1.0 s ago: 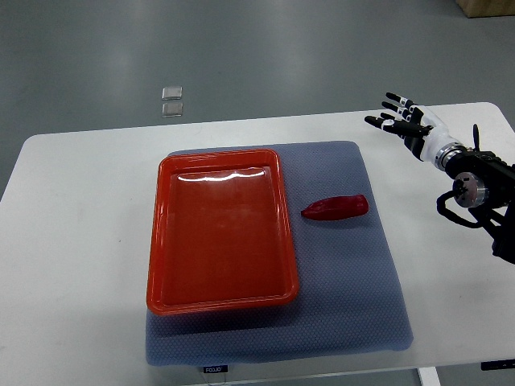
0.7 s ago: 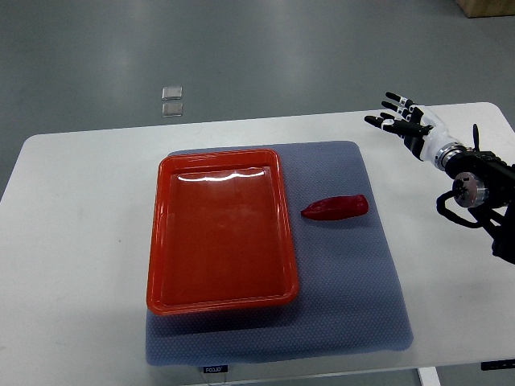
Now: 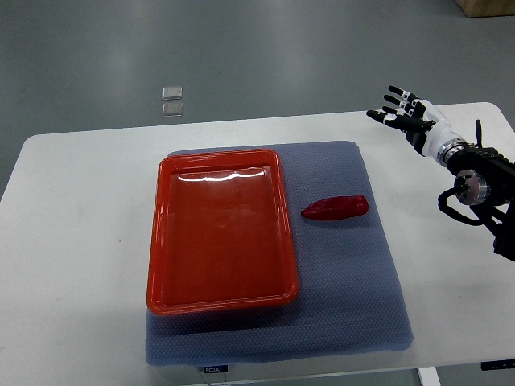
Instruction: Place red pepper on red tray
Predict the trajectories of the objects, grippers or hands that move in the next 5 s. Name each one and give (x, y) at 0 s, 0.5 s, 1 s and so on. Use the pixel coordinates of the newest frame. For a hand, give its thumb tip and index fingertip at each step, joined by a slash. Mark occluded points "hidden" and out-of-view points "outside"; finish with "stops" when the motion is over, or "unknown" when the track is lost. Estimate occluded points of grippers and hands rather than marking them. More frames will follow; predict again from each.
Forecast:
red pepper: (336, 208) (336, 208) (336, 208) (336, 208) (336, 208) (336, 208) (336, 208) (337, 210) (336, 203) (303, 182) (233, 200)
white and black robot hand: (368, 113)/(389, 88) (373, 108)/(396, 82) (381, 85)/(400, 51) (369, 144)/(351, 92) (353, 196)/(312, 147) (349, 219)/(306, 176) (349, 227)/(314, 195) (354, 226)/(328, 200) (350, 212)/(331, 192) (317, 192)/(298, 172) (248, 209)/(227, 188)

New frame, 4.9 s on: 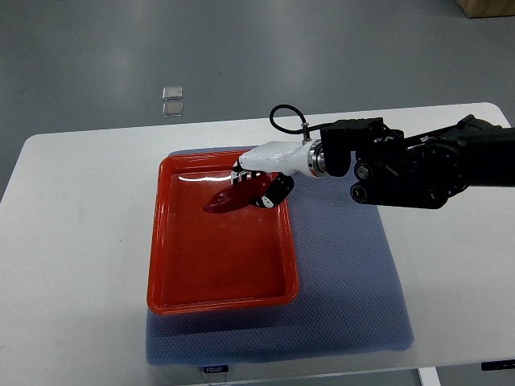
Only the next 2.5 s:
red pepper: (238, 195) (212, 221) (203, 232) (207, 238) stops
white and black robot hand: (253, 203)/(233, 183) (229, 228)/(206, 210) (225, 241)/(188, 214) (248, 184)/(216, 138) (298, 121)/(305, 77) (323, 106)/(346, 77)

